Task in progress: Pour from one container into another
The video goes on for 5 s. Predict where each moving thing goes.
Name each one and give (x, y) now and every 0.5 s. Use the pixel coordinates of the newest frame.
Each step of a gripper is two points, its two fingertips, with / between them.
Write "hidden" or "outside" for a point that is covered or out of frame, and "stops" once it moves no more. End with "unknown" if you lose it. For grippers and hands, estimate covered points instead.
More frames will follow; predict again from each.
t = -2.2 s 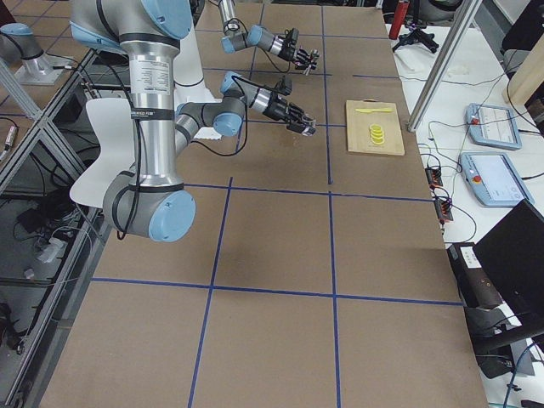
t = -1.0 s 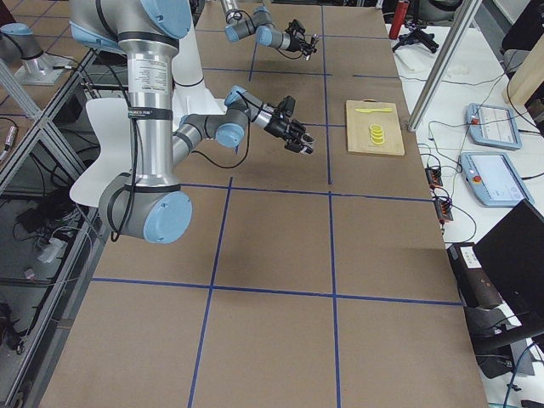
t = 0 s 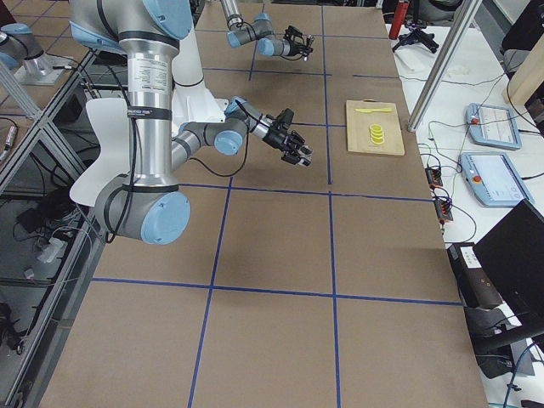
small clear glass cup: (305, 156) (298, 160) (290, 163) (286, 165) (285, 166) (283, 166) (282, 167) (281, 168) (278, 174) (275, 179) (275, 182)
metal jigger: (308, 48) (305, 51) (302, 55) (300, 57) stops
robot's left gripper: (310, 51)/(312, 53) (309, 52)/(311, 54) (304, 57)/(306, 59) (301, 58)/(303, 60) (301, 58)/(303, 60) (301, 58)/(304, 61) (300, 57)/(304, 61) (296, 55)/(306, 64) (296, 54)/(306, 62) (291, 52)/(301, 61) (285, 52)/(295, 61)
robot's right gripper: (310, 157)/(308, 166) (302, 160)/(301, 169) (295, 163)/(293, 172) (292, 164)/(290, 174) (292, 164)/(290, 174) (290, 164)/(288, 174) (289, 165)/(287, 175) (288, 167)/(286, 176) (286, 169)/(284, 179) (283, 176)/(281, 186) (282, 184)/(280, 193)

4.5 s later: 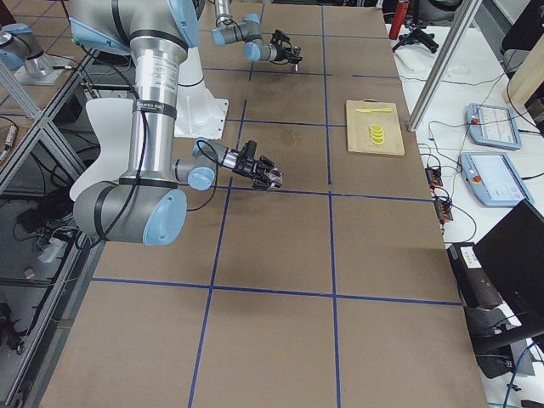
small clear glass cup: (275, 178) (275, 182) (275, 185) (275, 187) stops
robot's left gripper: (291, 53)/(302, 61) (286, 52)/(295, 61) (284, 51)/(293, 62) (287, 49)/(296, 60) (290, 45)/(299, 56) (293, 42)/(302, 53) (294, 41)/(303, 52) (295, 39)/(304, 50) (295, 37)/(304, 48) (294, 35)/(302, 47) (300, 30)/(304, 44)
robot's right gripper: (283, 176)/(281, 185) (282, 183)/(280, 193) (282, 188)/(280, 197) (283, 184)/(281, 194) (283, 184)/(281, 193) (283, 185)/(281, 195) (282, 185)/(279, 198) (280, 180)/(277, 198) (277, 175)/(274, 193) (271, 173)/(268, 190) (266, 177)/(264, 194)

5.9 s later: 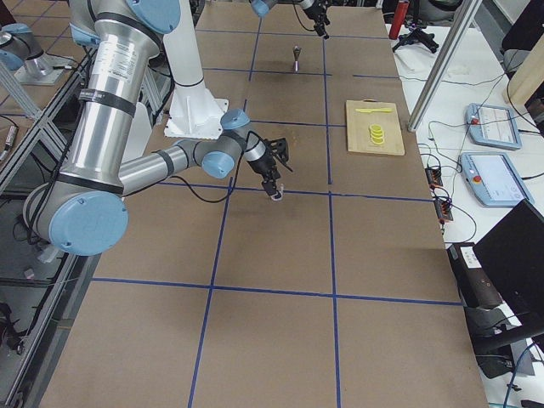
robot's left gripper: (336, 25)/(333, 38) (344, 10)/(339, 22) (334, 1)/(326, 11) (317, 1)/(310, 9) outside/(310, 8) outside/(307, 5) outside/(306, 0) stops
robot's right gripper: (283, 181)/(285, 200) (295, 203)/(300, 224) (291, 220)/(299, 244) (283, 237)/(292, 263) (285, 246)/(292, 273) (281, 249)/(286, 277) (281, 250)/(286, 278) (280, 253)/(285, 281) (280, 261)/(283, 290) (286, 257)/(285, 287) (290, 250)/(288, 281)

